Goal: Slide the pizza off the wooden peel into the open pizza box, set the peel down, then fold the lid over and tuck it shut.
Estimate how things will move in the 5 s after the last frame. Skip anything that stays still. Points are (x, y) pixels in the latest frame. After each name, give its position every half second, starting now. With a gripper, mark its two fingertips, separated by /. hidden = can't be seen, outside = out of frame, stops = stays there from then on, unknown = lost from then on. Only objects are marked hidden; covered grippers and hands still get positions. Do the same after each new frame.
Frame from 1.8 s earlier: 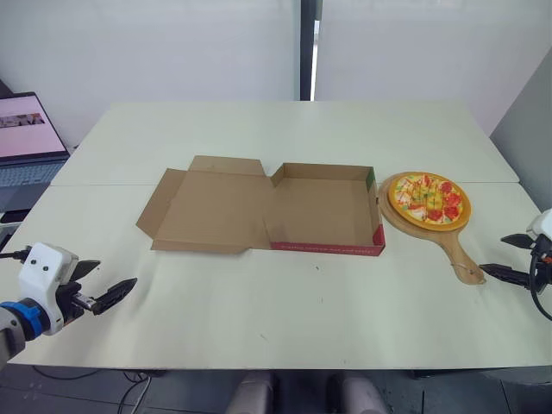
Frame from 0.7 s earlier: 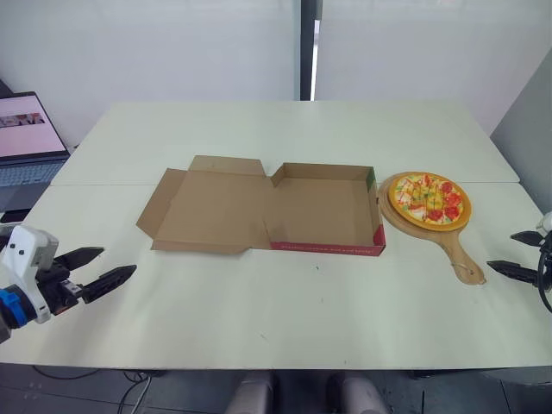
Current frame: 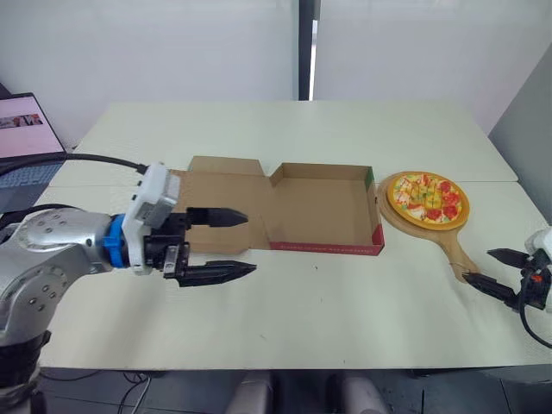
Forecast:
pizza: (430, 201) (430, 201) (430, 201) (428, 201) (420, 198) (432, 193) (439, 155) (383, 132) (334, 155) (312, 191) (306, 210)
wooden pizza peel: (428, 216) (428, 216) (428, 216) (427, 216) (421, 214) (432, 209) (437, 170) (383, 146) (348, 147) (347, 147) (379, 135)
cardboard pizza box: (264, 208) (264, 208) (264, 208) (264, 208) (261, 208) (261, 208) (255, 208) stops
left gripper: (248, 219)/(257, 267) (264, 213)/(270, 260) (279, 206)/(284, 254) (287, 206)/(290, 254) (284, 206)/(288, 253) (278, 199)/(283, 244) (265, 194)/(273, 238) (235, 203)/(248, 242) (219, 209)/(235, 246) stops
right gripper: (486, 252)/(462, 275) (479, 248)/(452, 267) (471, 243)/(441, 259) (461, 235)/(432, 249) (450, 234)/(429, 243) (457, 234)/(443, 240) (468, 200)/(456, 206) (428, 170)/(415, 181) (398, 163)/(386, 178) (397, 161)/(386, 177) (425, 157)/(416, 167)

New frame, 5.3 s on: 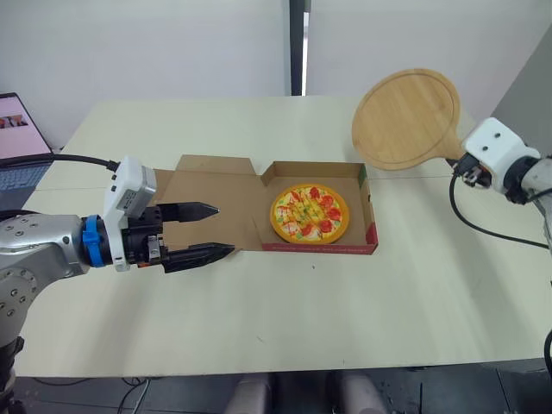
wooden pizza peel: (412, 123) (449, 172) (450, 204) (448, 208) (445, 208) (452, 211) stops
cardboard pizza box: (255, 206) (255, 206) (254, 207) (254, 207) (250, 208) (258, 207) (258, 207) (258, 207) (259, 206) (254, 201) (250, 196)
left gripper: (219, 210)/(235, 248) (238, 204)/(252, 244) (250, 204)/(262, 245) (242, 208)/(258, 246) (170, 234)/(198, 253) (155, 253)/(175, 251) (181, 238)/(184, 233) (183, 240)/(186, 229) (171, 233)/(174, 227) (168, 227)/(170, 222) (165, 221)/(166, 217)
right gripper: (454, 153)/(446, 159) (471, 204)/(461, 210) (468, 233)/(458, 238) (487, 224)/(459, 235) (403, 182)/(386, 220) (374, 169)/(369, 214) (363, 167)/(360, 213) (361, 169)/(358, 215) (361, 169)/(358, 215) (360, 164)/(356, 210) (360, 159)/(353, 204)

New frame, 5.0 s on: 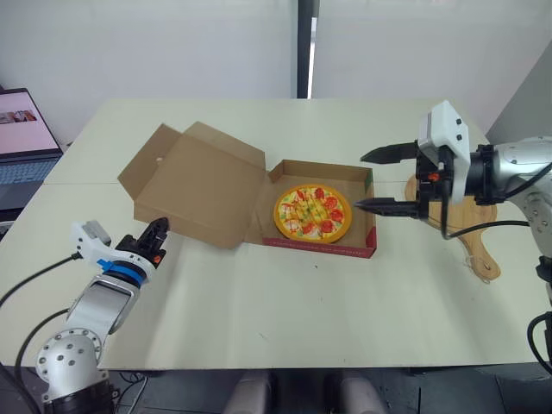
pizza: (313, 214) (313, 213) (312, 212) (312, 215) (312, 219) (312, 222) (313, 225) (313, 228) (310, 231) (308, 234) (309, 238)
cardboard pizza box: (250, 196) (251, 191) (252, 186) (254, 183) (257, 182) (261, 183) (265, 185) (272, 185) (290, 187) (309, 190) (315, 190)
left gripper: (165, 221)/(166, 217) (171, 214)/(172, 210) (177, 207)/(178, 203) (181, 203)/(182, 200) (183, 200)/(184, 197) (186, 197)/(187, 193) (188, 193)/(190, 190) (195, 184)/(196, 182) (215, 165)/(217, 163) (240, 149)/(241, 147) (251, 146)/(252, 143)
right gripper: (360, 159)/(353, 204) (357, 165)/(351, 191) (354, 171)/(349, 179) (358, 191)/(353, 195) (363, 208)/(358, 213) (370, 202)/(365, 207) (376, 195)/(372, 201) (383, 194)/(379, 199) (389, 210)/(385, 214) (387, 237)/(384, 242) (377, 262)/(374, 266)

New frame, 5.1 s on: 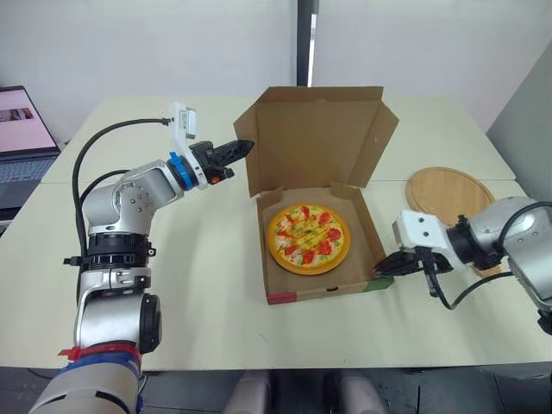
pizza: (309, 239) (312, 237) (313, 238) (314, 238) (318, 237) (324, 235) (320, 236) (317, 238) (312, 241) (308, 243) (304, 245)
wooden pizza peel: (454, 211) (453, 210) (452, 210) (451, 210) (449, 209) (446, 207) (442, 206) (437, 205) stops
cardboard pizza box: (317, 191) (326, 183) (328, 182) (330, 182) (335, 180) (344, 177) (339, 202) (333, 228) (325, 234) (317, 240) (312, 242)
left gripper: (253, 145)/(254, 142) (259, 138)/(260, 135) (259, 138)/(261, 135) (260, 137)/(262, 135) (269, 135)/(271, 132) (283, 131)/(285, 128) (276, 159)/(277, 156) (269, 187)/(270, 184) (262, 191)/(263, 188) (256, 195)/(256, 191) (253, 195)/(253, 191)
right gripper: (375, 267)/(373, 271) (384, 235)/(383, 237) (387, 198)/(387, 201) (390, 162)/(391, 165) (396, 146)/(397, 150) (405, 144)/(405, 148) (399, 167)/(400, 172) (394, 191)/(394, 195) (388, 203)/(388, 207) (382, 212)/(382, 216) (381, 217)/(373, 227)

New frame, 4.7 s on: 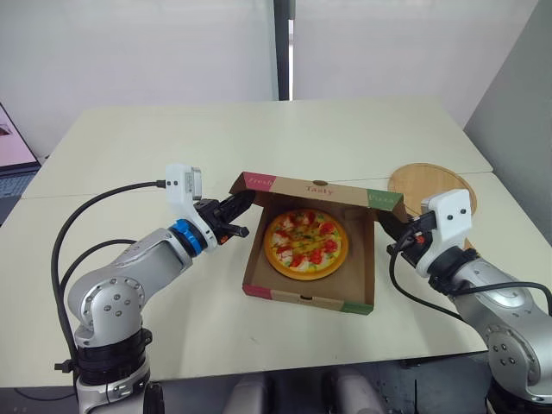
pizza: (306, 243) (303, 246) (303, 248) (304, 248) (303, 244) (304, 235) (305, 225) stops
wooden pizza peel: (434, 206) (436, 206) (439, 207) stops
cardboard pizza box: (314, 240) (310, 244) (310, 246) (311, 247) (310, 240) (312, 229) (316, 216) (315, 215) (313, 217) (312, 218) (311, 224)
left gripper: (254, 194)/(255, 191) (251, 195)/(252, 192) (251, 195)/(252, 191) (253, 193)/(254, 190) (253, 190)/(255, 187) (254, 186)/(255, 183) (255, 181)/(256, 177) (256, 179)/(257, 176) (254, 182)/(255, 179) (252, 185)/(254, 181) (252, 194)/(254, 191)
right gripper: (378, 211)/(378, 216) (383, 221)/(370, 234) (376, 246)/(364, 277) (361, 282)/(359, 337) (349, 292)/(346, 318) (346, 285)/(344, 294) (364, 252)/(362, 266) (383, 223)/(378, 237) (379, 206)/(375, 217) (375, 190)/(372, 197) (379, 193)/(377, 201)

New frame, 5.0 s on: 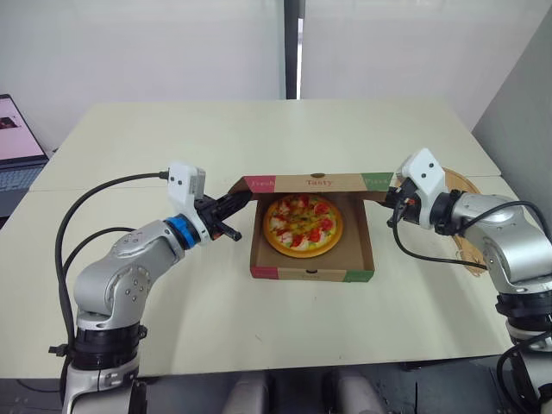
pizza: (303, 225) (303, 225) (303, 225) (301, 227) (298, 228) (298, 228) (298, 228) (296, 228) (295, 229) (292, 229) (290, 229)
cardboard pizza box: (311, 224) (313, 229) (315, 231) (312, 233) (310, 234) (309, 234) (309, 234) (307, 235) (304, 235) (301, 235) (299, 235)
left gripper: (252, 194)/(254, 191) (250, 203)/(251, 199) (250, 207)/(251, 204) (246, 212)/(251, 217) (241, 216)/(251, 235) (217, 223)/(223, 234) (233, 228)/(235, 232) (240, 231)/(241, 234) (238, 235)/(239, 238) (240, 228)/(241, 231) (248, 218)/(250, 220)
right gripper: (379, 193)/(377, 201) (385, 212)/(384, 218) (390, 191)/(391, 195) (380, 199)/(381, 202) (371, 205)/(372, 208) (371, 206)/(372, 209) (373, 212)/(374, 215) (368, 224)/(369, 228) (365, 227)/(365, 231) stops

